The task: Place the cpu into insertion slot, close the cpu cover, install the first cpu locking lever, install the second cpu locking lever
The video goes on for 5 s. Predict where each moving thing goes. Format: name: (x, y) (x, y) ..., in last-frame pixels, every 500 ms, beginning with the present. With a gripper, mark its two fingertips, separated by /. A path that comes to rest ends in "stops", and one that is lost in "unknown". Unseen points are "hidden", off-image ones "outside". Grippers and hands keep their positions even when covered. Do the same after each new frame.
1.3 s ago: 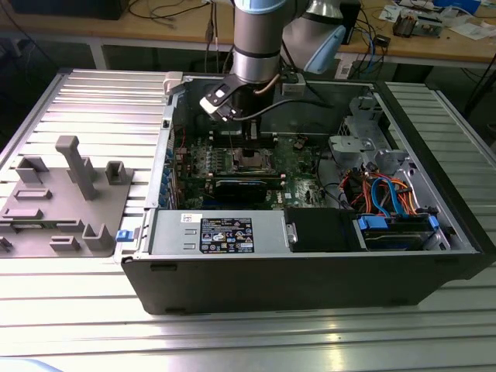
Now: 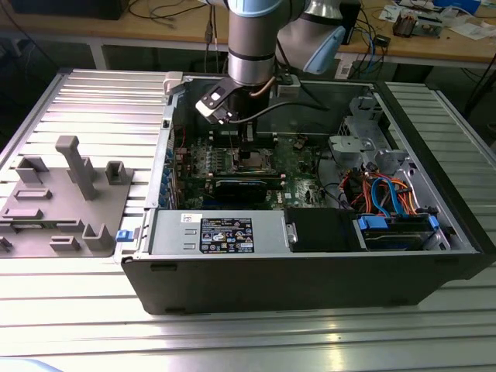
gripper: (244, 157)/(244, 157) (242, 157)/(242, 157) (242, 159)/(242, 159) (242, 160)/(241, 160) (241, 161)/(241, 160) (241, 160)/(241, 160) (241, 159)/(241, 159) (247, 160)/(247, 159) (253, 160)/(253, 159) stops

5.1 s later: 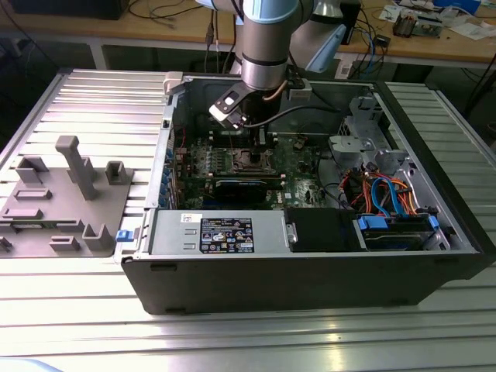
gripper: (254, 160)/(254, 159) (255, 159)/(254, 159) (255, 157)/(255, 157) (255, 153)/(255, 153) (256, 150)/(256, 149) (256, 145)/(256, 145) stops

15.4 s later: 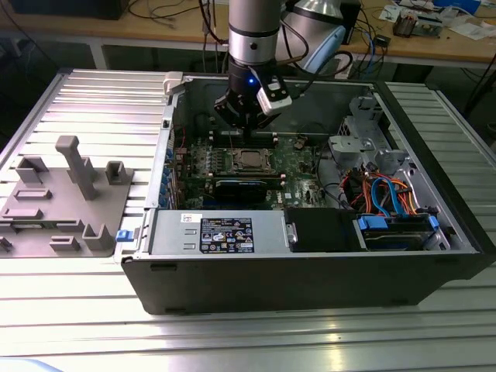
gripper: (247, 141)/(246, 141) (245, 141)/(245, 141) (241, 141)/(240, 141) (237, 141)/(237, 141) (232, 141)/(231, 141) (229, 141)/(229, 141) (227, 141)/(227, 141) (225, 141)/(225, 141) stops

